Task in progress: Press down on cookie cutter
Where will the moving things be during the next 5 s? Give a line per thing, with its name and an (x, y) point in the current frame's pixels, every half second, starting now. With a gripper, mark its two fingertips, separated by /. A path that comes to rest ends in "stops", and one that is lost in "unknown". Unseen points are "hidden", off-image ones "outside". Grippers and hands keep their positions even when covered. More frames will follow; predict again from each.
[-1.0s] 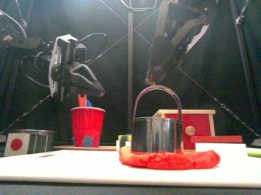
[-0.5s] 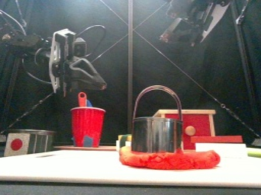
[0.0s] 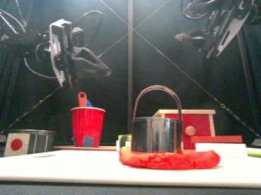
left gripper: (111, 71)/(108, 74) (111, 71)/(109, 74) (113, 61)/(113, 67) (124, 58)/(125, 72) (127, 60)/(128, 75) (128, 62)/(129, 77) (128, 61)/(129, 77) (127, 61)/(130, 78) (128, 67)/(133, 87) (131, 75)/(138, 97) (144, 88)/(146, 108)
right gripper: (184, 12)/(176, 37) (185, 42)/(179, 57) (197, 72)/(191, 85) (189, 56)/(183, 68) (183, 42)/(177, 55) (179, 34)/(172, 49) (181, 37)/(174, 53) (183, 43)/(175, 59) (178, 59)/(171, 73) (173, 74)/(168, 87) (170, 84)/(165, 97)

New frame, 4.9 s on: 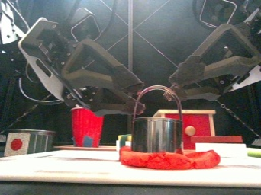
metal cookie cutter with handle: (157, 125) (157, 125) (157, 125) (157, 126) (156, 126) (156, 127) (155, 128) (155, 131) (154, 133) stops
left gripper: (143, 87)/(145, 108) (147, 94)/(149, 112) (152, 100)/(152, 115) (149, 104)/(149, 116) (148, 108)/(148, 116) (148, 111)/(148, 117) (148, 114)/(149, 119) (147, 119)/(148, 122) (147, 122)/(147, 125) (148, 122)/(148, 126) (149, 123)/(149, 127)
right gripper: (170, 82)/(165, 95) (169, 96)/(165, 108) (168, 101)/(165, 110) (168, 105)/(166, 113) (168, 107)/(166, 114) (168, 111)/(166, 116) (166, 116)/(165, 119) (164, 119)/(164, 122) (163, 122)/(162, 124) (162, 124)/(161, 126) (163, 124)/(162, 127)

